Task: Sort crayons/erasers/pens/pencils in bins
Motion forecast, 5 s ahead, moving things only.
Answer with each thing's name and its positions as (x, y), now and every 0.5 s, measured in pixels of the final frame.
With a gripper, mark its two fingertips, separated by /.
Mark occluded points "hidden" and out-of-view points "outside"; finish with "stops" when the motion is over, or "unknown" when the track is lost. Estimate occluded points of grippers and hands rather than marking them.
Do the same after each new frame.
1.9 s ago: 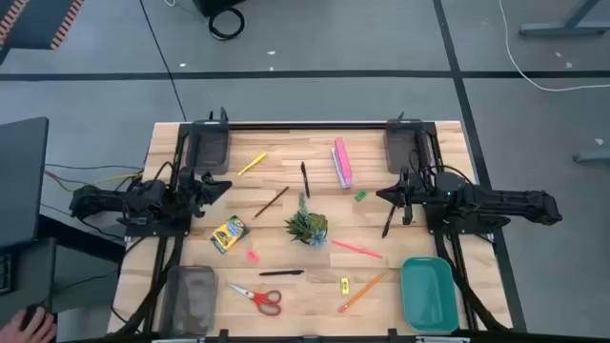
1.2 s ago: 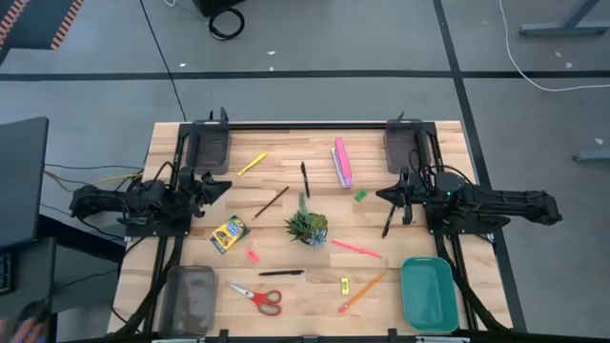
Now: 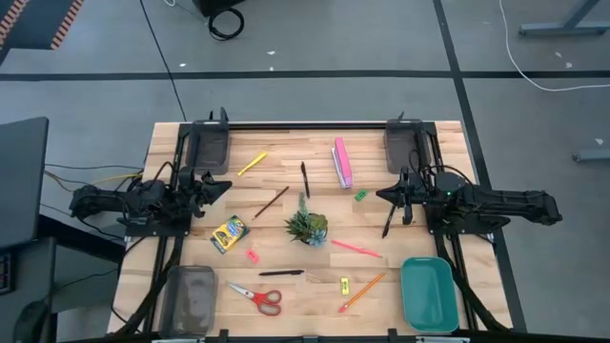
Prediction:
robot's left gripper: (232, 184)/(232, 185) (224, 179)/(224, 181) (262, 166)/(263, 167) (277, 160)/(277, 161) (274, 144)/(276, 147) (245, 139)/(251, 151) (254, 140)/(261, 151) (255, 142)/(263, 150) (251, 149)/(257, 157) stops
robot's right gripper: (375, 193)/(375, 192) (375, 193)/(375, 192) (375, 193)/(375, 192) (380, 179)/(380, 179) (365, 176)/(365, 176) (323, 155)/(323, 154) (335, 171)/(336, 169) (352, 184)/(354, 169) (363, 203)/(361, 190) stops

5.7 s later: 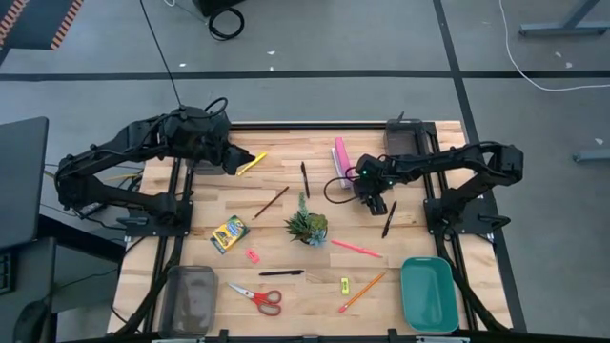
robot's right gripper: (362, 202)/(360, 190) (361, 201)/(359, 194) (359, 195)/(359, 191) (363, 187)/(363, 183) (375, 152)/(378, 149) (398, 134)/(401, 132) (399, 133)/(407, 131) (391, 137)/(403, 135) (352, 152)/(363, 148) (340, 162)/(354, 158) (336, 169)/(352, 165)

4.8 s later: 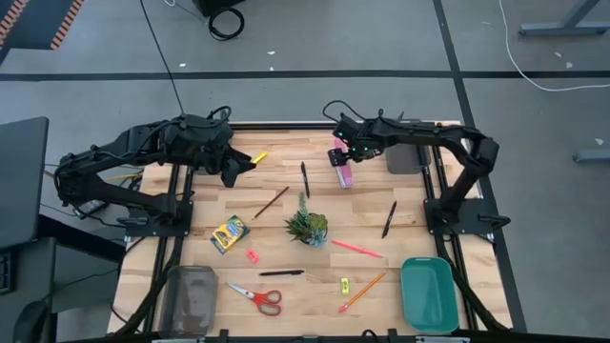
pink stapler: (342, 162) (344, 162) (345, 163) (347, 163) (363, 177) (381, 212) (412, 260) (418, 281) (421, 289) (420, 293) hidden
robot's right gripper: (338, 162)/(354, 159) (335, 172)/(352, 168) (338, 170)/(347, 168) (345, 168)/(352, 166) (355, 176)/(364, 173) (376, 217)/(386, 216) (408, 263)/(420, 263) (413, 287)/(424, 285) (432, 293)/(443, 289) (421, 298)/(432, 294) (417, 298)/(428, 294)

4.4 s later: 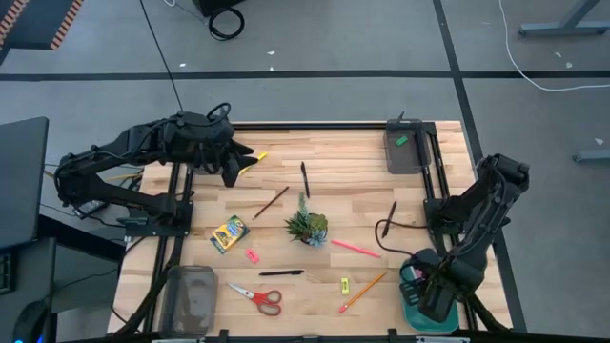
robot's right gripper: (424, 294)/(435, 290) (417, 298)/(428, 295) (415, 298)/(429, 293) (410, 290)/(423, 285) (391, 267)/(399, 259) (364, 242)/(369, 232) (358, 246)/(359, 237) (374, 259)/(375, 250) (386, 264)/(385, 254) (383, 261)/(382, 255) (379, 261)/(379, 255)

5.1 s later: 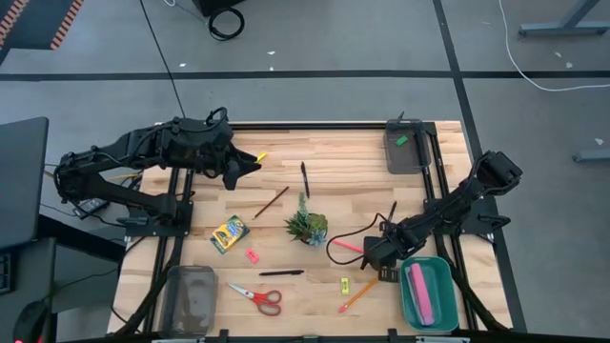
pink pen: (356, 249) (356, 252) (354, 252) (352, 252) (356, 234) (351, 180) (341, 153) (335, 149) (333, 149) (332, 149) (330, 160)
robot's left gripper: (258, 159)/(262, 166) (258, 159)/(262, 166) (258, 159)/(262, 166) (269, 175)/(271, 185) (277, 178)/(280, 188) (286, 144)/(289, 154) (310, 132)/(314, 145) (321, 128)/(328, 144) (328, 127)/(335, 139) (331, 132)/(334, 138) (332, 133)/(333, 135)
robot's right gripper: (379, 261)/(379, 256) (378, 256)/(378, 256) (374, 256)/(374, 256) (374, 256)/(374, 255) (383, 244)/(383, 244) (369, 197)/(369, 197) (355, 174)/(355, 174) (350, 174)/(350, 173) (348, 175)/(348, 174) stops

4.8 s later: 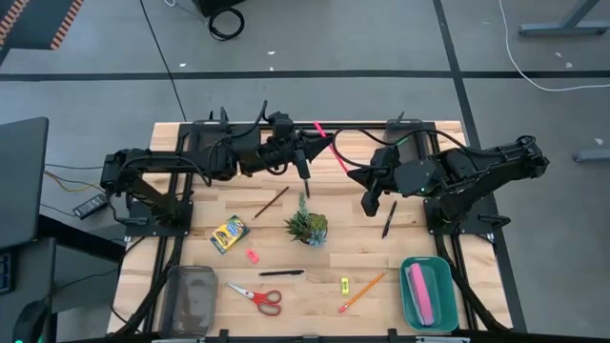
pink pen: (332, 149) (327, 177) (322, 205) (318, 228) (318, 227) (318, 227) (317, 221) (314, 213) (311, 204) (306, 156) (300, 137)
robot's left gripper: (332, 134)/(333, 136) (328, 124)/(330, 126) (308, 117)/(308, 117) (298, 150)/(304, 156) (275, 138)/(283, 146) (268, 147)/(275, 154) (267, 146)/(274, 154) (267, 146)/(274, 152) (267, 145)/(274, 152) (237, 108)/(243, 119) (289, 115)/(298, 139)
robot's right gripper: (348, 175)/(349, 174) (347, 182)/(351, 175) (352, 184)/(357, 175) (356, 203)/(358, 193) (338, 214)/(334, 204) (328, 213)/(322, 202) (328, 216)/(322, 207) (327, 214)/(324, 211) (325, 207)/(324, 205) (313, 164)/(313, 162) (301, 154)/(301, 152)

